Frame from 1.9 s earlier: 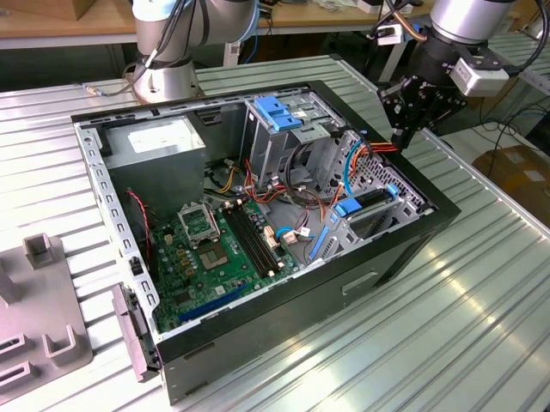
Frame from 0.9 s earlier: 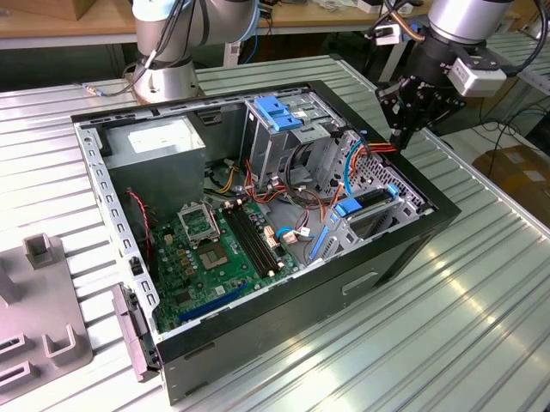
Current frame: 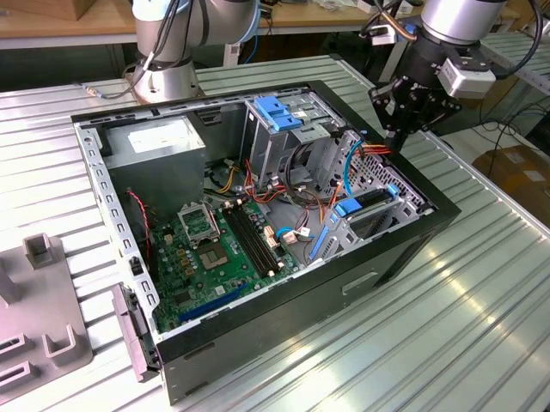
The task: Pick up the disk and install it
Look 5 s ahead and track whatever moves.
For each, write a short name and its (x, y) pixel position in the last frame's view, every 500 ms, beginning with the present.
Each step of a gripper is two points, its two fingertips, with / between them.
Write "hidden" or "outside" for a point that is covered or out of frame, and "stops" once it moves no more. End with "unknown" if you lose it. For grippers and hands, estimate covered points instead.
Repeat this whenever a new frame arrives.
robot gripper: (388, 150)/(394, 154) (388, 151)/(393, 156) (388, 152)/(393, 157) (388, 153)/(393, 158) (387, 155)/(392, 159) (386, 157)/(391, 161) (386, 158)/(391, 162) stops

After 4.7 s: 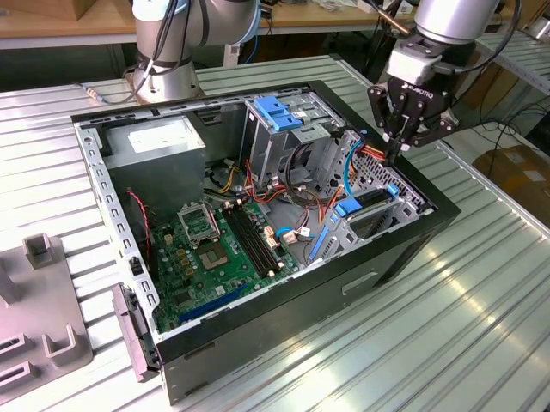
multicolored SATA power cable: (366, 156) (366, 156) (364, 158) (362, 161) (362, 163) (362, 165) (363, 167) (363, 170) (363, 172) stops
robot gripper: (384, 161)/(389, 165) (383, 162)/(389, 166) (377, 165)/(383, 168) (373, 168)/(378, 171) (373, 172)/(378, 175) (373, 175)/(378, 178) (374, 178)/(379, 181) (374, 181)/(379, 185) (375, 184)/(380, 188) stops

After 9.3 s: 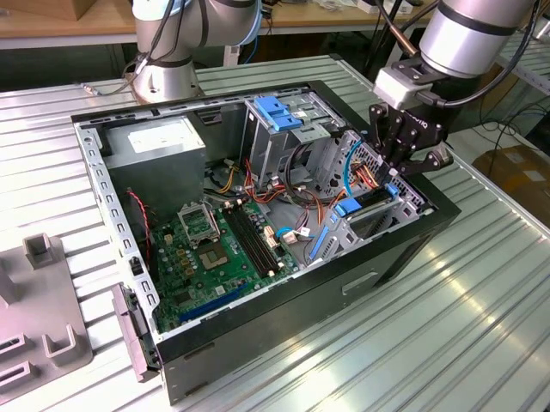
robot gripper: (376, 185)/(381, 187) (376, 184)/(381, 187) (376, 184)/(381, 187) (376, 184)/(381, 186) (381, 173)/(386, 176) (382, 163)/(386, 166) (379, 152)/(384, 155) (373, 138)/(378, 140) (366, 134)/(375, 138) (360, 132)/(373, 140) (355, 131)/(371, 141)

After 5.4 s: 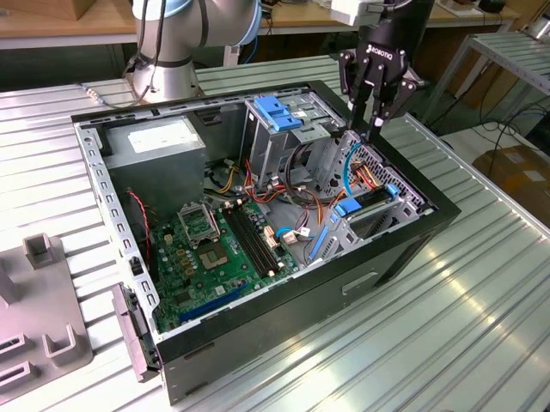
robot gripper: (350, 130)/(370, 142) (351, 136)/(365, 145) (352, 143)/(360, 147) (352, 145)/(359, 148) (352, 145)/(359, 149) (352, 146)/(359, 149) (352, 147)/(358, 150) (350, 146)/(356, 150) (346, 145)/(352, 149) (347, 147)/(353, 150) (350, 150)/(356, 154)

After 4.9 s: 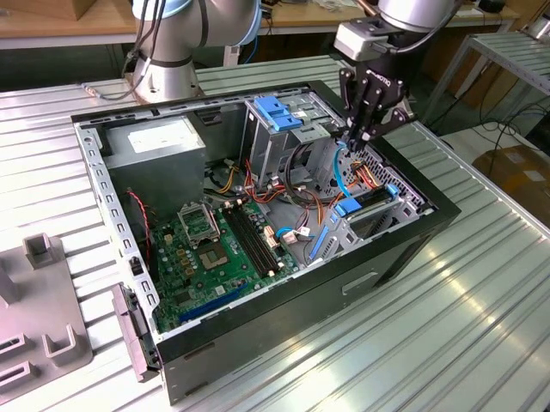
blue SATA data cable: (339, 166) (341, 167) (343, 167) (344, 168) (346, 168) (348, 169) (350, 170) (351, 170) (352, 171) stops
robot gripper: (349, 149)/(355, 153) (353, 154)/(359, 157) (356, 156)/(362, 159) (360, 157)/(366, 160) (364, 159)/(370, 163) (366, 163)/(372, 167) (368, 165)/(374, 169) (369, 166)/(376, 171) (370, 168)/(378, 173) (375, 174)/(380, 177) (376, 176)/(382, 179)

